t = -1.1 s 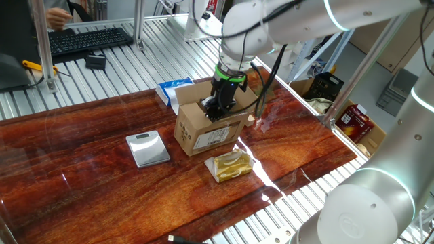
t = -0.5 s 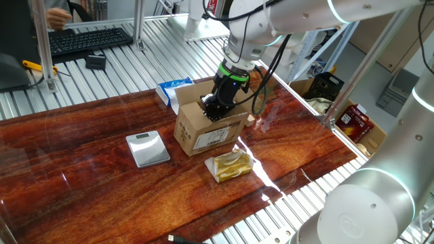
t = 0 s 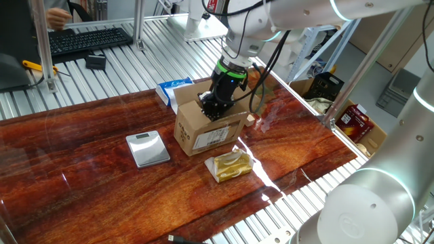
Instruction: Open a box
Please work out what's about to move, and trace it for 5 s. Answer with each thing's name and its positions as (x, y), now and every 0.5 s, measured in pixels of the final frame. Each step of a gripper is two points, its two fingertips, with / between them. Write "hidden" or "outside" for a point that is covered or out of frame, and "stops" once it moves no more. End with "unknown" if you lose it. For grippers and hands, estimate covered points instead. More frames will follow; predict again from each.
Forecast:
gripper: (205, 123)/(205, 123) (204, 119)/(204, 119) (201, 117)/(201, 117) (197, 114)/(197, 114) (194, 115)/(194, 115) (186, 119)/(186, 119) (180, 124)/(180, 124) (178, 128)/(178, 128) (177, 130)/(177, 130) stops

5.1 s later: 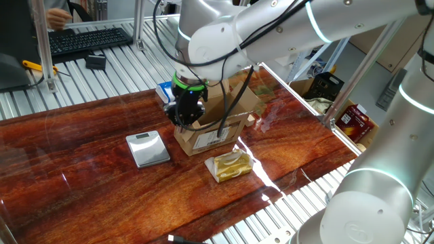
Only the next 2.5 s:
gripper: (180, 131)/(180, 131) (184, 124)/(184, 124) (189, 115)/(189, 115) (195, 105)/(195, 105) (201, 94)/(201, 94) (203, 82)/(203, 82)

